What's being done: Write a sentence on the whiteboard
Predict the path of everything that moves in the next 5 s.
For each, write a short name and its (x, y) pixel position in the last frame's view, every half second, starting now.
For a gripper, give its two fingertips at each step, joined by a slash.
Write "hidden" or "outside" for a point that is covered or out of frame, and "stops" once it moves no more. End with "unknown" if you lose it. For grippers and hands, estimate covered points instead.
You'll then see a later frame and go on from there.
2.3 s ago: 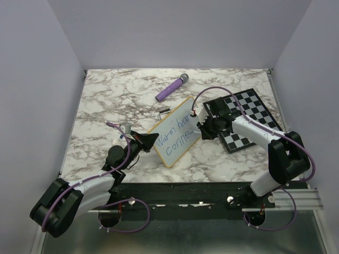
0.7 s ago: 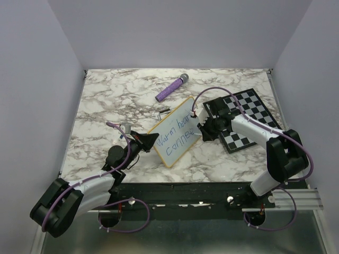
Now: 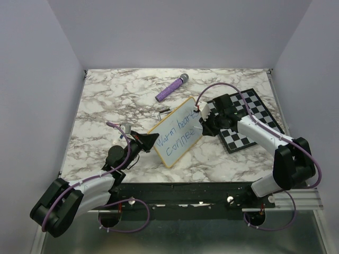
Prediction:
white marker pen: (204, 129) (204, 130) (204, 129) (204, 129) (205, 130) (206, 128) (207, 127) (207, 130) (209, 130) (217, 123) (229, 111)
robot's left gripper: (158, 133)/(158, 133) (158, 133)/(158, 133) (159, 133)/(159, 133) (159, 133)/(159, 133) (159, 133)/(159, 133) (159, 133)/(159, 133) (159, 133)/(159, 133) (159, 133)/(159, 133) (159, 133)/(159, 133) (159, 133)/(159, 133) (158, 124)/(158, 124)
robot's right gripper: (204, 133)/(204, 132) (203, 134)/(204, 133) (203, 133)/(204, 132) (204, 132)/(205, 131) (204, 134)/(205, 134) (206, 132)/(207, 131) (205, 130)/(205, 129) (206, 135)/(206, 134) (208, 137)/(208, 136) (210, 125)/(210, 124) (226, 116)/(227, 115)

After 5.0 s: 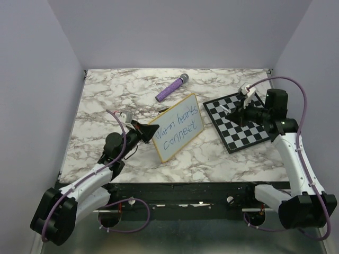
yellow-framed whiteboard: (177, 128) (173, 112) (173, 108) (173, 110) (173, 113) stops
white marker pen: (229, 111) (230, 114) (228, 115) (228, 116) (228, 117) stops
robot's left gripper: (158, 124)/(158, 124) (156, 103)/(156, 103) (151, 99)/(151, 99) (150, 99)/(150, 99) (151, 102)/(151, 102) (150, 102)/(150, 102) (150, 104)/(150, 105) (147, 106)/(150, 108) (142, 100)/(149, 106) (110, 91)/(123, 90) (113, 121)/(125, 118)
robot's right gripper: (226, 116)/(227, 115) (227, 118)/(228, 118) (226, 120)/(227, 119) (226, 121)/(226, 120) (225, 122)/(226, 121) (225, 122)/(226, 121) stops

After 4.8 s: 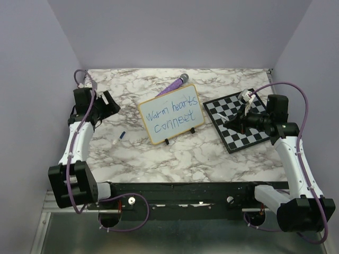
white marker pen: (227, 119) (227, 120) (227, 120) (227, 120) (226, 121) (226, 122) (227, 124) (218, 139) (212, 145) (208, 149) (207, 150)
blue marker cap: (122, 135) (122, 135) (122, 135) (122, 135) hidden hidden (172, 134) (190, 149) (193, 154) (194, 158) (194, 157)
robot's left gripper: (107, 112)/(119, 107) (117, 131)/(124, 131) (120, 136)/(124, 136) (122, 136)/(123, 137) (122, 134)/(122, 134) (121, 124)/(121, 124) (160, 129)/(160, 129) (190, 151)/(190, 151) (194, 159)/(194, 159) stops
robot's right gripper: (224, 124)/(225, 123) (225, 124)/(225, 123) (225, 124)/(225, 123) (224, 124)/(225, 123) (224, 125)/(225, 124) (224, 126)/(224, 125) (226, 127)/(226, 126) (218, 139)/(218, 138) (210, 142)/(210, 141) (209, 146)/(208, 145) (208, 148)/(207, 147)

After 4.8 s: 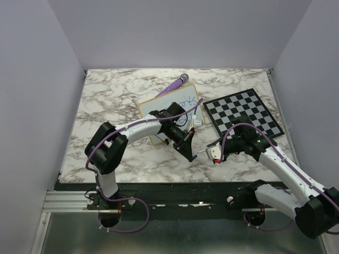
white marker pen: (207, 150) (207, 150) (206, 151) (206, 153) (206, 154) (205, 155) (205, 156) stops
robot's left gripper: (193, 160)/(193, 160) (193, 160)/(193, 160) (193, 160)/(193, 160) (192, 160)/(192, 160) (192, 161)/(192, 161) (192, 162)/(192, 162) (193, 163)/(193, 163) (195, 162)/(195, 162) (195, 149)/(197, 151) (172, 131)/(181, 144) (185, 152)/(188, 160)
robot's right gripper: (208, 148)/(207, 147) (207, 148)/(207, 147) (208, 149)/(207, 148) (208, 151)/(207, 150) (206, 152)/(206, 151) (205, 153)/(204, 152) (203, 155)/(202, 154) (202, 157)/(201, 155) (200, 159)/(200, 157) (202, 159)/(201, 157) (202, 160)/(202, 159)

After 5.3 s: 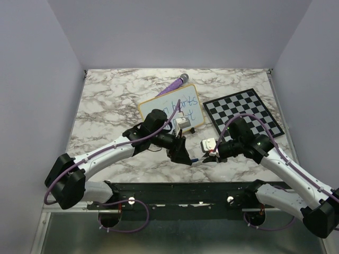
white marker pen: (204, 158) (204, 158) (205, 159) (206, 161) (204, 160) (185, 138) (147, 119) (118, 121) (115, 136) stops
blue marker cap: (194, 160) (194, 160) (195, 161) (196, 163) (193, 162) (175, 144) hidden hidden hidden hidden (121, 144)
robot's left gripper: (190, 157)/(192, 163) (193, 162)/(194, 164) (196, 164)/(196, 164) (198, 167)/(198, 167) (196, 165)/(196, 165) (182, 159)/(182, 159) (136, 117)/(136, 117) (121, 136)/(121, 136) (120, 145)/(124, 142) (114, 133)/(128, 125) (111, 115)/(128, 114)
robot's right gripper: (202, 160)/(202, 159) (201, 160)/(201, 159) (201, 161)/(201, 159) (204, 164)/(203, 162) (201, 166)/(198, 148) (212, 143)/(213, 123) (215, 139)/(222, 123) (216, 136)/(224, 120) (217, 135)/(226, 119) (223, 132)/(237, 118) (237, 108)/(257, 104)

